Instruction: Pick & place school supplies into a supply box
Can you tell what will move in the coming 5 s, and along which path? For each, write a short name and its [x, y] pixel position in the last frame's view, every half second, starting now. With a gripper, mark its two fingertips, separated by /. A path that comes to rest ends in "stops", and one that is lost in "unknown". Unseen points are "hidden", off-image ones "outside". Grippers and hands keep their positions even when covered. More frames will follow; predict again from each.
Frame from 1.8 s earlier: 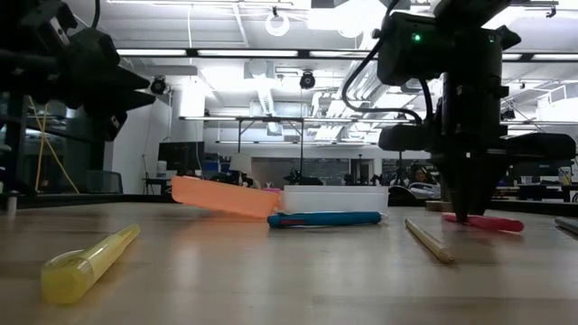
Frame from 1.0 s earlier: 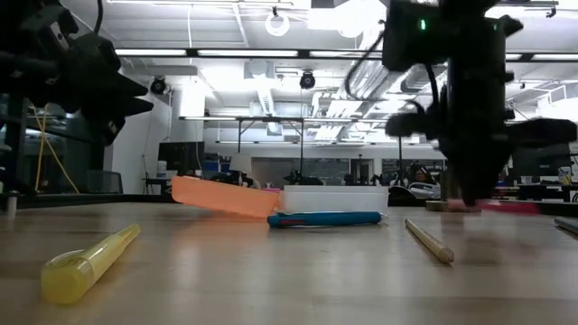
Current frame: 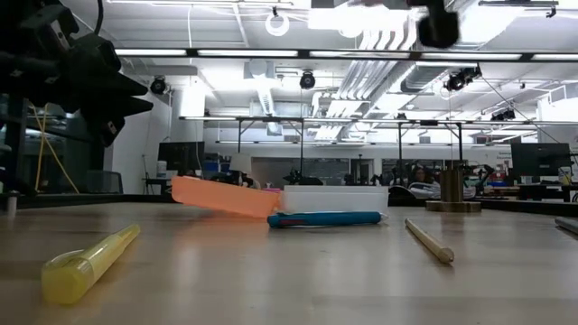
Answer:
pink pen: [363, 1] hidden hidden hidden hidden hidden hidden hidden [325, 84] [327, 134] [324, 167]
robot's right gripper: outside outside outside outside outside outside outside [297, 7]/[297, 7] [322, 82]/[322, 82] [318, 135]/[319, 136] [312, 168]/[313, 168]

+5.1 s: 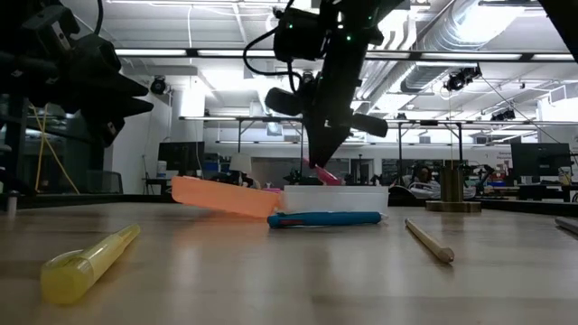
pink pen: [323, 173] [322, 181] [319, 190] hidden hidden hidden hidden hidden hidden hidden hidden
robot's right gripper: [312, 168]/[313, 169] [313, 178]/[314, 178] [313, 195]/[314, 195] [307, 196]/[316, 197] [302, 185]/[317, 188] [315, 124]/[328, 129] [357, 81]/[369, 88] [407, 58]/[420, 67] [465, 34]/[482, 43] [546, 17]/[572, 21] [559, 45]/outside

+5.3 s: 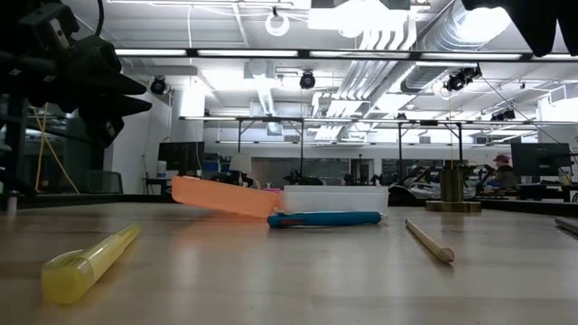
robot's left gripper: [148, 112]/[142, 94] [144, 109]/[137, 91] [129, 102]/[118, 80] [125, 99]/[112, 77] [127, 100]/[114, 78] [126, 102]/[115, 80] [125, 98]/[113, 76] [124, 104]/[112, 82] [124, 106]/[111, 85] [123, 104]/[108, 84] [121, 103]/[105, 83]
robot's right gripper: [549, 59]/[576, 56] [575, 61]/outside outside outside outside outside outside outside outside outside [572, 102]/[572, 102]

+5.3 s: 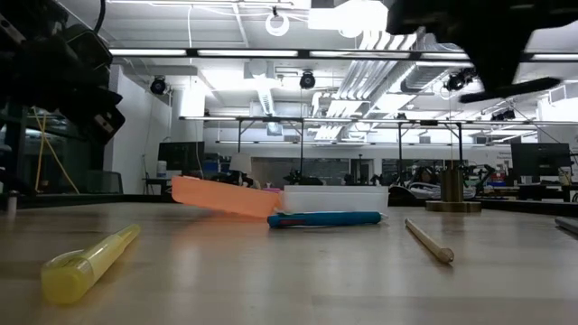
black pen: [510, 90] [406, 73] [313, 51] [277, 18] hidden hidden hidden [274, 40] [299, 81] [318, 115] [328, 146]
robot's left gripper: [117, 101]/[100, 81] [114, 99]/[96, 79] [101, 100]/[81, 78] [99, 101]/[79, 79] [98, 103]/[78, 81] [98, 105]/[78, 83] [98, 106]/[77, 84] [98, 106]/[78, 84] [99, 107]/[80, 85] [103, 109]/[85, 87] [104, 109]/[85, 87]
robot's right gripper: [498, 99]/[498, 99] [378, 91]/[378, 91] [311, 51]/[311, 51] [273, 8]/[273, 8] outside outside outside [271, 39]/[271, 39] [299, 84]/[299, 85] [315, 110]/[315, 110] [323, 144]/[323, 144]

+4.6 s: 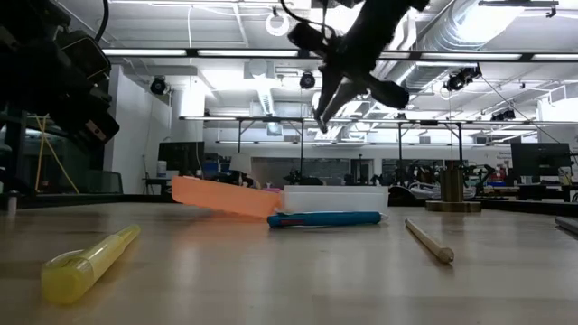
black pen: [321, 122] [330, 152] [339, 178] hidden hidden hidden hidden hidden hidden hidden hidden
robot's right gripper: [316, 119]/[316, 119] [325, 148]/[325, 148] [332, 175]/[332, 175] [337, 184]/[337, 184] [336, 191]/[336, 191] [332, 188]/[340, 192] [328, 187]/[337, 192] [314, 177]/[323, 183] [310, 159]/[318, 165] [299, 102]/[306, 111] [286, 56]/[292, 68]

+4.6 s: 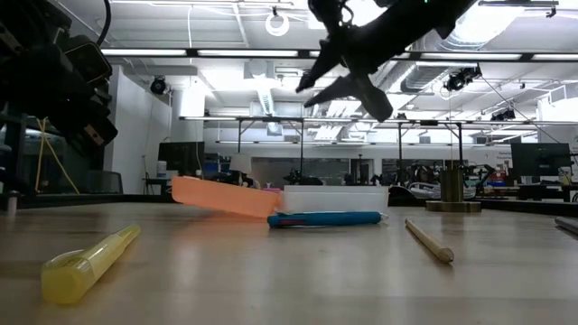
robot's right gripper: [295, 93]/[302, 102] [287, 45]/[292, 59] [345, 26]/[355, 46] [414, 12]/[431, 34] [451, 4]/[471, 24] [471, 0]/[489, 15] [526, 33]/[549, 43] [548, 37]/[572, 46] [558, 32]/outside [554, 31]/[576, 42] [540, 11]/[562, 24]

